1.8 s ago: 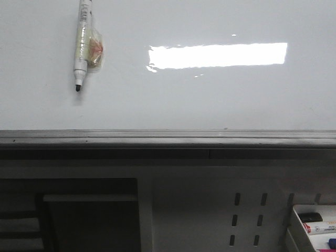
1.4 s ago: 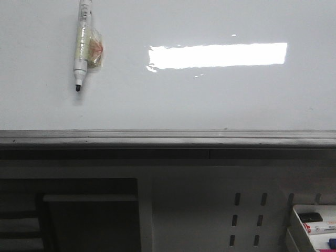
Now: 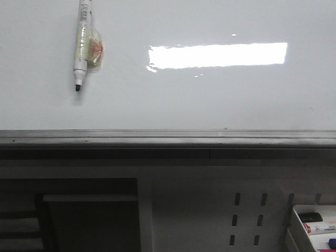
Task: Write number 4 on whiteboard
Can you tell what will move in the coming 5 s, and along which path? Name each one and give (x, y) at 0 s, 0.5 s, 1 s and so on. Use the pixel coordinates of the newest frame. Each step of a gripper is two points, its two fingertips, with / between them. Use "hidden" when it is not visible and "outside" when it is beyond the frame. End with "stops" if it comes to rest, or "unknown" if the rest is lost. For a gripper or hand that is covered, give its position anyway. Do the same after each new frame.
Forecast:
white marker with taped red magnet: (86, 44) (86, 44) (86, 44) (86, 44) (86, 44) (86, 44) (87, 44) (81, 38) (97, 35) (136, 36) (152, 44)
left gripper: outside outside outside (40, 15)/(15, 43) (59, 27)/(34, 50) (90, 33)/(62, 50) (100, 43)/(84, 55) (89, 40)/(78, 47) (100, 39)/(92, 42) (138, 42)/(129, 44) (152, 55)/(143, 55)
right gripper: outside outside outside outside outside outside outside outside outside (286, 2)/(295, 7) (234, 4)/(250, 21)

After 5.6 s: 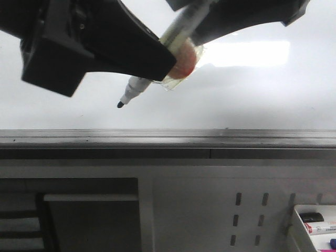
white marker with taped red magnet: (171, 52) (173, 55) (183, 34) (193, 14) (183, 20) (169, 42) (197, 46) (208, 24) (189, 55) (173, 59) (160, 51)
left gripper: (170, 70)/(160, 67) (169, 70)/(158, 67) outside outside outside outside outside outside outside outside (99, 17)/(87, 16)
right gripper: (171, 5)/(195, 39) (182, 24)/(198, 40) outside outside outside (173, 27)/(187, 32) (200, 33)/(214, 37) (217, 9)/(232, 13) (195, 42)/(209, 46) (183, 40)/(198, 48) (177, 25)/(193, 37)

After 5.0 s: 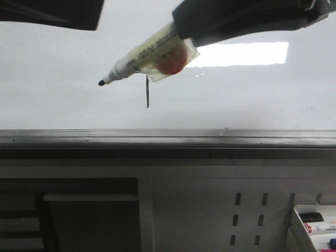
white marker with taped red magnet: (160, 51) (155, 38) (156, 43) (98, 27) (40, 29) (60, 42) (57, 48) (56, 51) stops
left gripper: (99, 17)/(87, 16) (145, 55)/(131, 52) (145, 62)/(132, 58) (100, 35)/(86, 35) (47, 39)/(35, 16) (64, 51)/(70, 28) (66, 30)/(32, 27) outside outside outside outside
right gripper: (177, 25)/(193, 37) (174, 7)/(190, 20) (175, 7)/(192, 19) outside outside (288, 1)/(295, 2) (294, 1)/(301, 1) outside outside outside outside

